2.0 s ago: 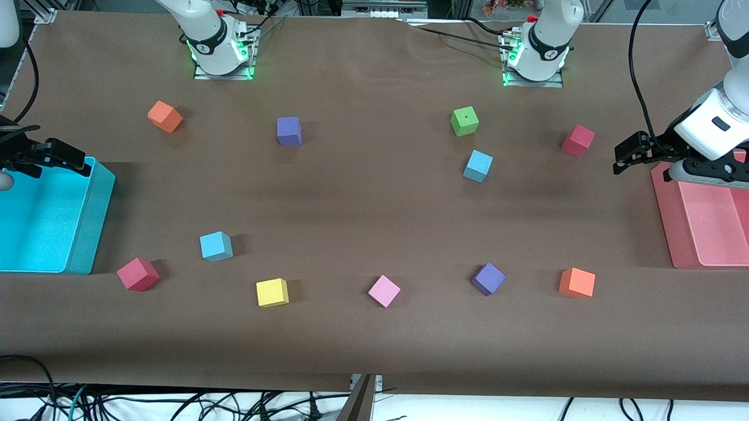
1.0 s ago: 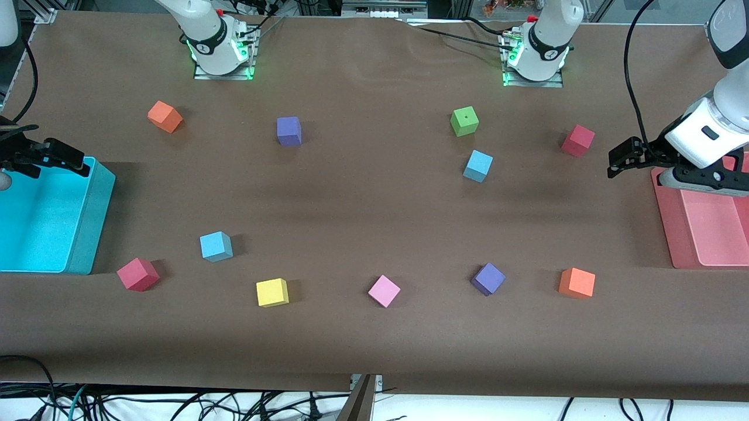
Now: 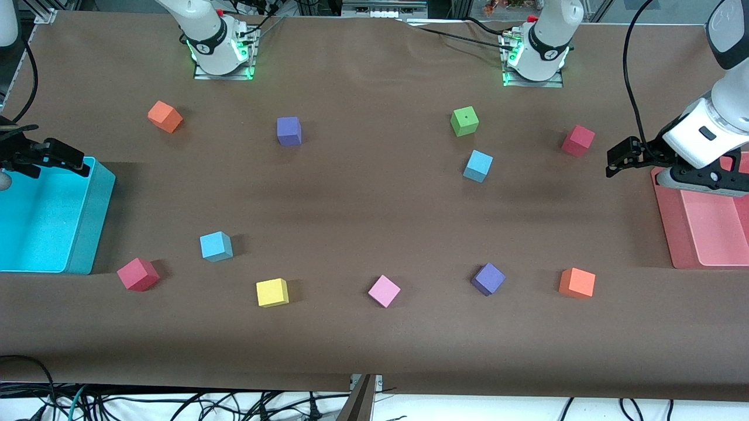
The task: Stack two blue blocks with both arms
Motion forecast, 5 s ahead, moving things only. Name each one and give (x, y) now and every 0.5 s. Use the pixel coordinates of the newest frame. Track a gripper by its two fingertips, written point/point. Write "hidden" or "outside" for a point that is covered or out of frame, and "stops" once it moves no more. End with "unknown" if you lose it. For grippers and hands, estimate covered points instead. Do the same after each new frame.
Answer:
light blue block: (215, 246) (215, 246) (215, 246) (215, 246) (215, 246) (215, 246) (215, 246) (215, 247) (232, 245) (286, 228) (341, 212)
robot's right gripper: (41, 174)/(86, 173) (41, 174)/(86, 173) (41, 174)/(86, 173) (46, 180)/(91, 180) (129, 221)/(166, 217) (183, 248)/(216, 242) (192, 254)/(224, 246) (202, 254)/(221, 249) (217, 253)/(235, 248) (274, 234)/(291, 231) (332, 210)/(349, 211)

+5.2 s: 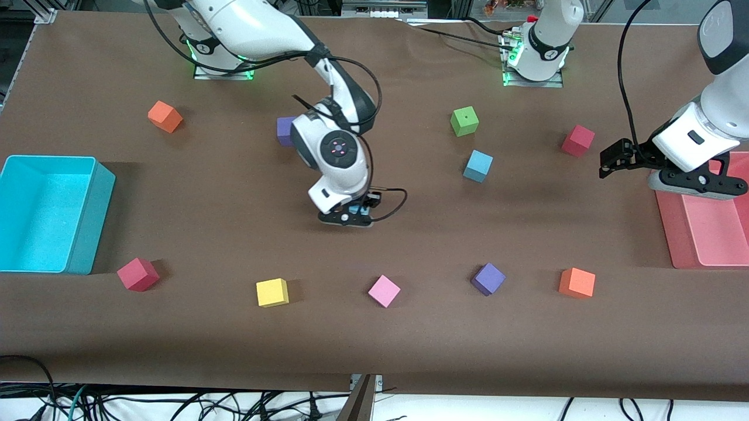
light blue block: (358, 207) (367, 202) (375, 197) stops
robot's left gripper: (602, 174)/(647, 181) (602, 174)/(646, 181) (602, 174)/(646, 181) (601, 174)/(646, 181) (601, 173)/(646, 180) (594, 170)/(637, 177) (562, 159)/(601, 169) (534, 155)/(570, 166) (502, 153)/(534, 164) (475, 152)/(504, 164) (465, 155)/(492, 167)
robot's right gripper: (346, 207)/(362, 208) (367, 199)/(383, 201) (359, 201)/(390, 201) (330, 219)/(359, 203) (312, 235)/(332, 208) (331, 239)/(347, 212) (341, 229)/(352, 201) (341, 223)/(350, 194) (344, 220)/(352, 192) (349, 217)/(356, 188) (355, 212)/(361, 184)

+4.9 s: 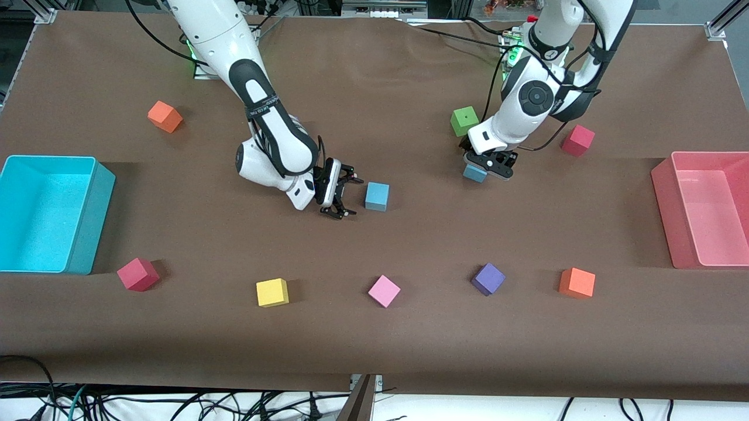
light blue block: (476, 167) (475, 167) (475, 168) (474, 170) (446, 168) (414, 176) (391, 184) (380, 186) stops
robot's left gripper: (466, 154)/(493, 166) (463, 157)/(488, 169) (467, 161)/(484, 169) (470, 162)/(486, 169) (446, 160)/(463, 168) (405, 167)/(423, 172) (383, 180)/(401, 180) (372, 184)/(389, 181) (367, 185)/(384, 181) (363, 188)/(389, 181) (362, 190)/(391, 182)

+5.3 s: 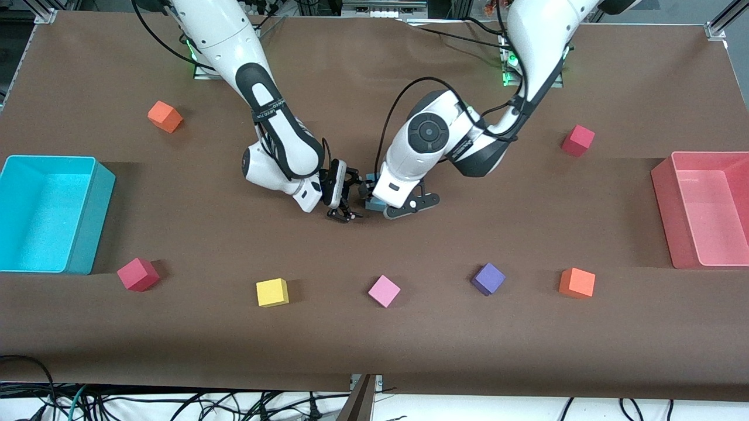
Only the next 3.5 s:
robot's left gripper: (369, 194)/(401, 186) (413, 190)/(448, 187) (464, 173)/(504, 179) (568, 154)/(614, 165) (610, 131)/(659, 139) (607, 129)/(656, 138) (596, 139)/(643, 150) (600, 140)/(648, 150)
robot's right gripper: (361, 215)/(366, 187) (352, 219)/(357, 190) (339, 221)/(345, 193) (316, 221)/(325, 191) (271, 233)/(290, 202) (149, 252)/(180, 224) (46, 235)/(90, 211) (10, 186)/(60, 182)

